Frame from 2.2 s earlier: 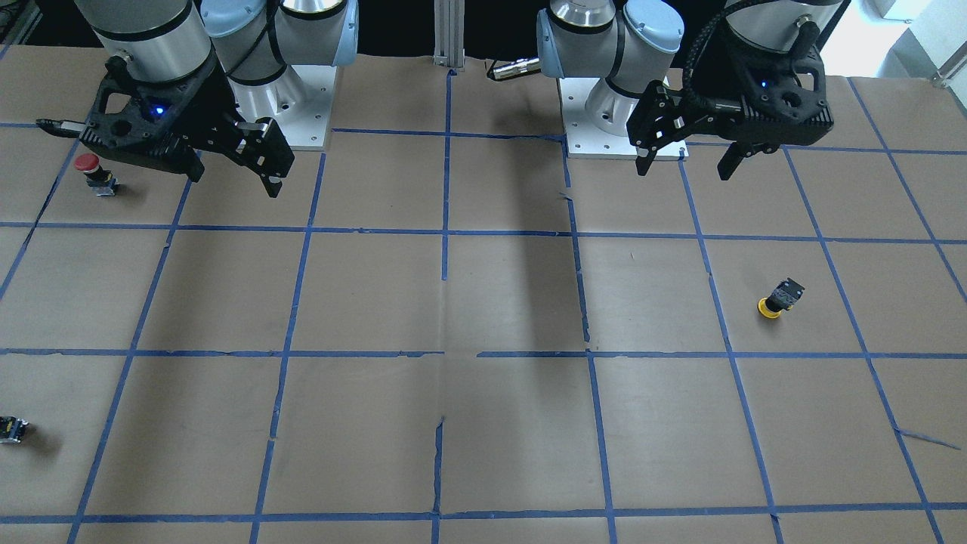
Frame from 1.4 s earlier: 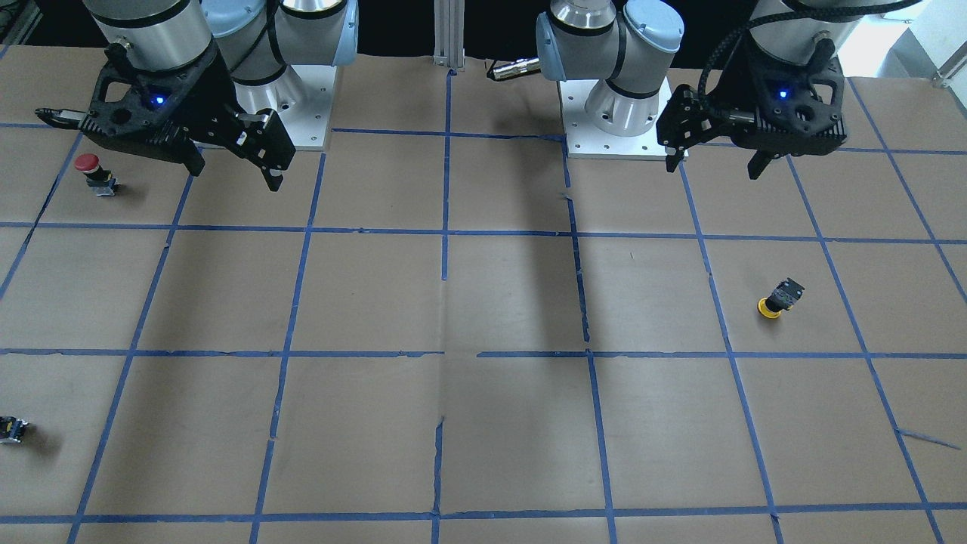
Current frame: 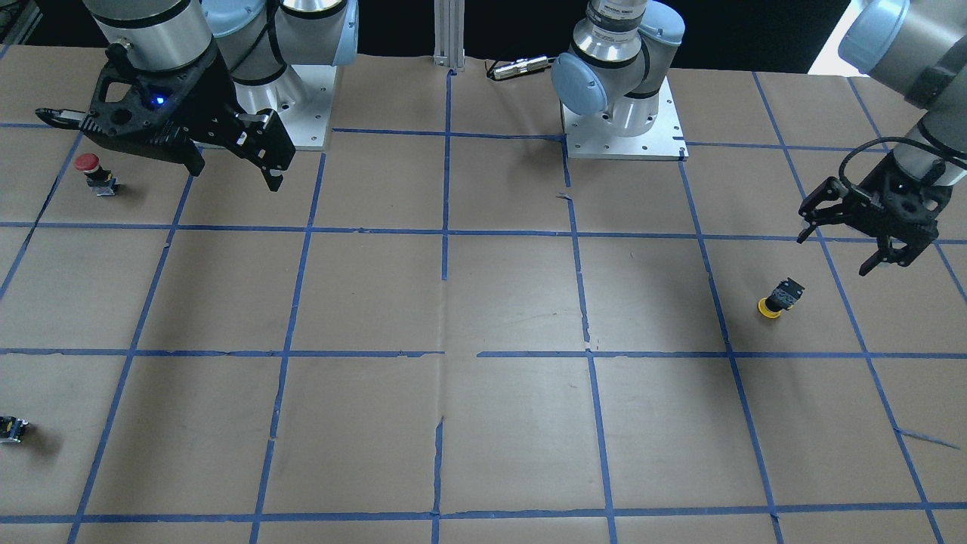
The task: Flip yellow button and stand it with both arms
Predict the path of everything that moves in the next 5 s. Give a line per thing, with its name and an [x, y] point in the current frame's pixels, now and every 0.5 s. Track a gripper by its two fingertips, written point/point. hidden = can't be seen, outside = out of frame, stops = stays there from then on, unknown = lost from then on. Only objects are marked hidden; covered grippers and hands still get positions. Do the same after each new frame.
yellow push button: [780, 299] [780, 299] [780, 299] [780, 299] [780, 299] [780, 299] [767, 293] [748, 283] [696, 257] [600, 208] [504, 160]
robot's left gripper: [857, 270]/[800, 241] [829, 286]/[782, 252] [824, 295]/[779, 262] [803, 297]/[762, 265] [808, 302]/[770, 274] [800, 299]/[775, 281] [803, 294]/[783, 280] [785, 281]/[766, 266] [737, 271]/[718, 256] [628, 238]/[611, 220] [528, 161]/[519, 136]
robot's right gripper: [274, 186]/[203, 172] [275, 186]/[204, 172] [275, 186]/[204, 172] [274, 186]/[203, 172] [274, 187]/[202, 173] [274, 187]/[203, 172] [274, 187]/[203, 173] [269, 194]/[198, 179] [277, 200]/[221, 181] [345, 193]/[317, 160] [382, 206]/[367, 163]

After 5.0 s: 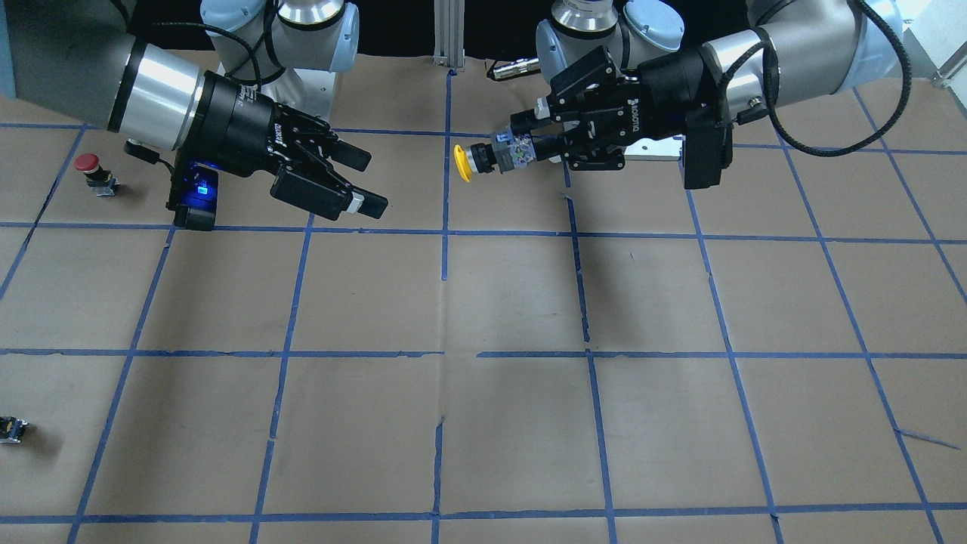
yellow push button: [496, 156] [481, 144] [471, 136] [471, 136] [470, 136] [470, 137] [470, 139] [470, 138] [468, 138] [465, 139] [419, 167]
robot's left gripper: [522, 155]/[513, 129] [497, 133]/[493, 104] [494, 133]/[492, 105] [494, 133]/[493, 104] [494, 135]/[493, 107] [492, 140]/[491, 113] [492, 140]/[491, 113] [492, 139]/[491, 111] [491, 138]/[491, 110] [494, 140]/[493, 104] [509, 146]/[509, 92]
robot's right gripper: [383, 206]/[369, 163] [397, 191]/[389, 143] [409, 169]/[402, 123] [429, 163]/[419, 120] [439, 165]/[430, 123] [446, 165]/[438, 126] [445, 173]/[437, 132] [447, 171]/[439, 132] [450, 162]/[445, 140] [450, 162]/[445, 140] [413, 186]/[411, 164]

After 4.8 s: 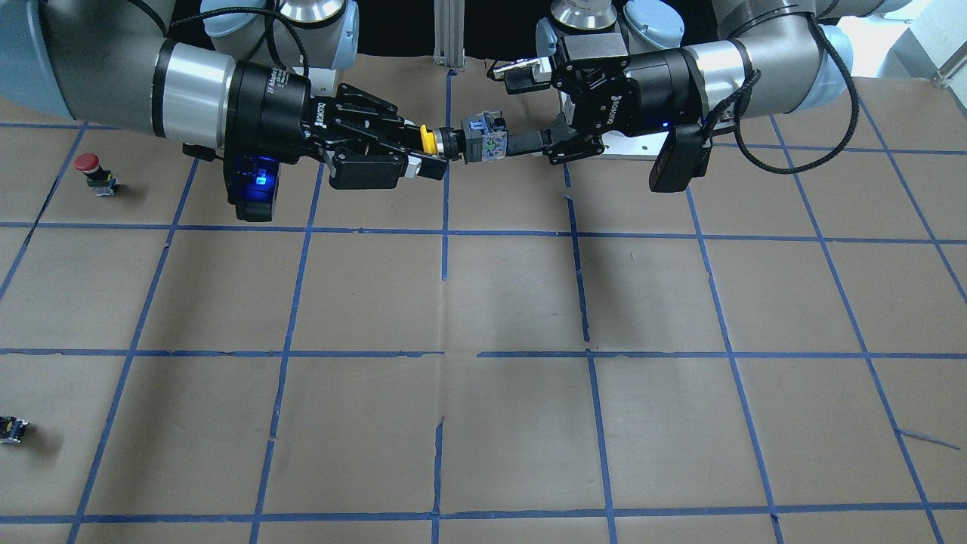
yellow push button: [464, 139] [370, 197] [278, 242] [192, 256] [106, 271] [62, 285] [55, 300] [60, 296] [64, 288] [60, 282] [56, 277]
robot's left gripper: [503, 143]/[503, 88] [520, 167]/[510, 121] [557, 201]/[521, 173] [629, 200]/[570, 189] [700, 189]/[630, 182] [713, 186]/[639, 181] [714, 189]/[639, 184] stops
robot's right gripper: [444, 166]/[440, 144] [349, 225]/[349, 203] [268, 259]/[257, 244] [156, 266]/[139, 253] [71, 281]/[56, 262] [41, 309]/[31, 287] [34, 317]/[27, 295] [37, 310]/[30, 288] [42, 299]/[36, 277] [33, 289]/[28, 267] [34, 287]/[29, 265]

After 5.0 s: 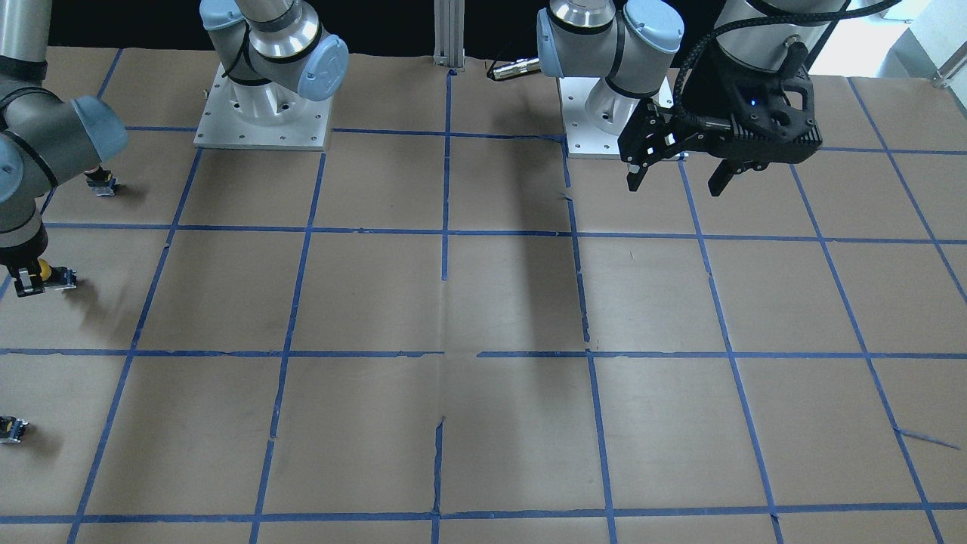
robot's right gripper: [34, 287]/[29, 265] [36, 289]/[30, 266] [34, 296]/[25, 256] [21, 302]/[8, 252] [36, 302]/[4, 255] [109, 255]/[47, 224] [250, 178]/[177, 167] [275, 158]/[204, 151] [253, 155]/[182, 143] [259, 154]/[188, 144] [266, 157]/[196, 149]

